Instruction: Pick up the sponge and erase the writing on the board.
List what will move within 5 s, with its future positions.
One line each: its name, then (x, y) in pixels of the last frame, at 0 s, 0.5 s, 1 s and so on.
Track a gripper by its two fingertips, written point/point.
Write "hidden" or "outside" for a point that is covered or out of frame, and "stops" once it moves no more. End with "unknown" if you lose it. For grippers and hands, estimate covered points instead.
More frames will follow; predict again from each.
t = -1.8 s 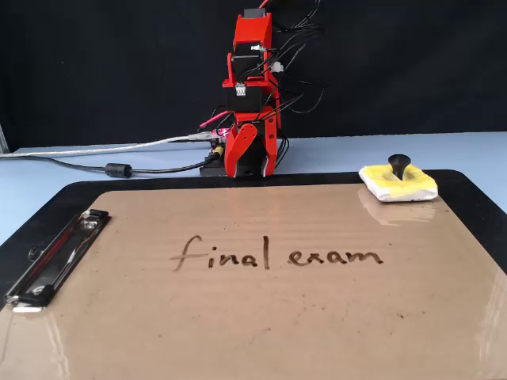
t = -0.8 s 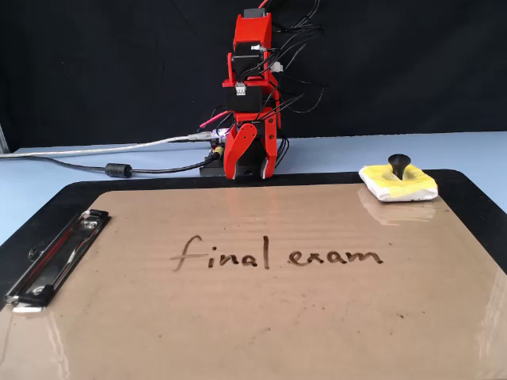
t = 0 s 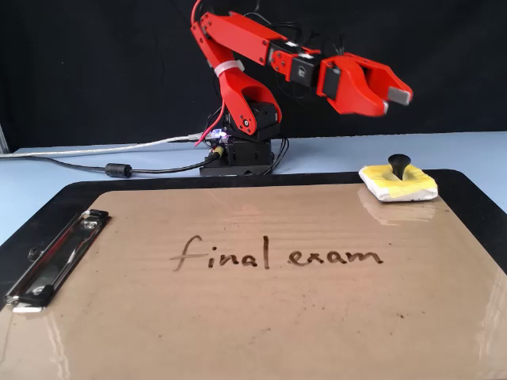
yellow and white sponge with black knob: (398, 181) (398, 181) (398, 181) (398, 181) (398, 181) (398, 181) (398, 181) (366, 188) (250, 205) (185, 253) (192, 238)
red robot gripper: (383, 112)/(409, 101) (389, 165)/(411, 154) (410, 171)/(425, 155) (411, 175)/(423, 162) (411, 180)/(421, 168) (411, 181)/(418, 172) (409, 181)/(416, 173) (371, 189)/(383, 181) (240, 205)/(258, 206) (164, 254)/(180, 257) (171, 239)/(186, 242)

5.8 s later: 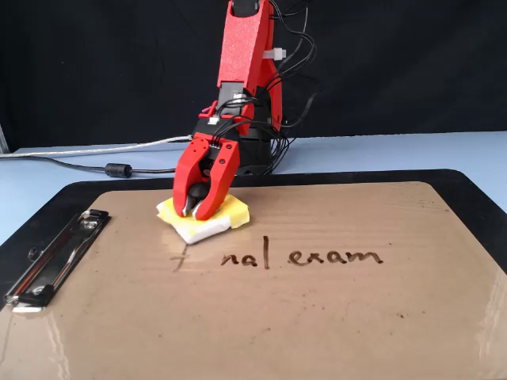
yellow and white sponge with black knob: (203, 215) (187, 228) (172, 242) (175, 248) (179, 255) (210, 251) (233, 255) (249, 242) (264, 227) (274, 224) (286, 220)
red robot gripper: (183, 215)/(196, 218) (166, 225)/(180, 228) (148, 240)/(162, 243) (149, 248)/(163, 251) (155, 253)/(169, 256) (190, 250)/(205, 252) (216, 257)/(232, 258) (235, 245)/(251, 245) (253, 230)/(268, 228) (266, 228)/(281, 227) (281, 225)/(295, 223)

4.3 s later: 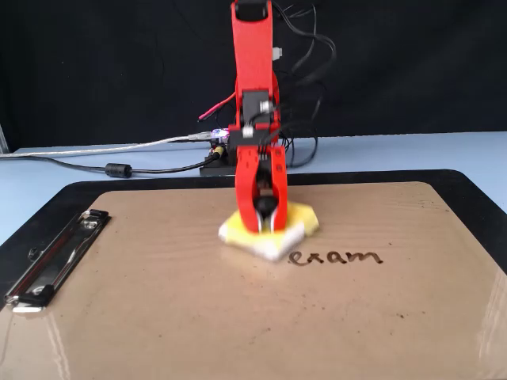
yellow and white sponge with black knob: (269, 228) (282, 218) (292, 222) (315, 230) (330, 222) (376, 244) (410, 254) (412, 207) (402, 183) (403, 190) (405, 187)
red robot gripper: (259, 232)/(274, 230) (276, 223)/(291, 222) (287, 227)/(301, 225) (314, 237)/(329, 234) (332, 227)/(347, 223) (384, 252)/(400, 245) (423, 263)/(439, 255) (426, 216)/(439, 207) (417, 192)/(427, 183) (417, 200)/(430, 190) (426, 194)/(447, 177)

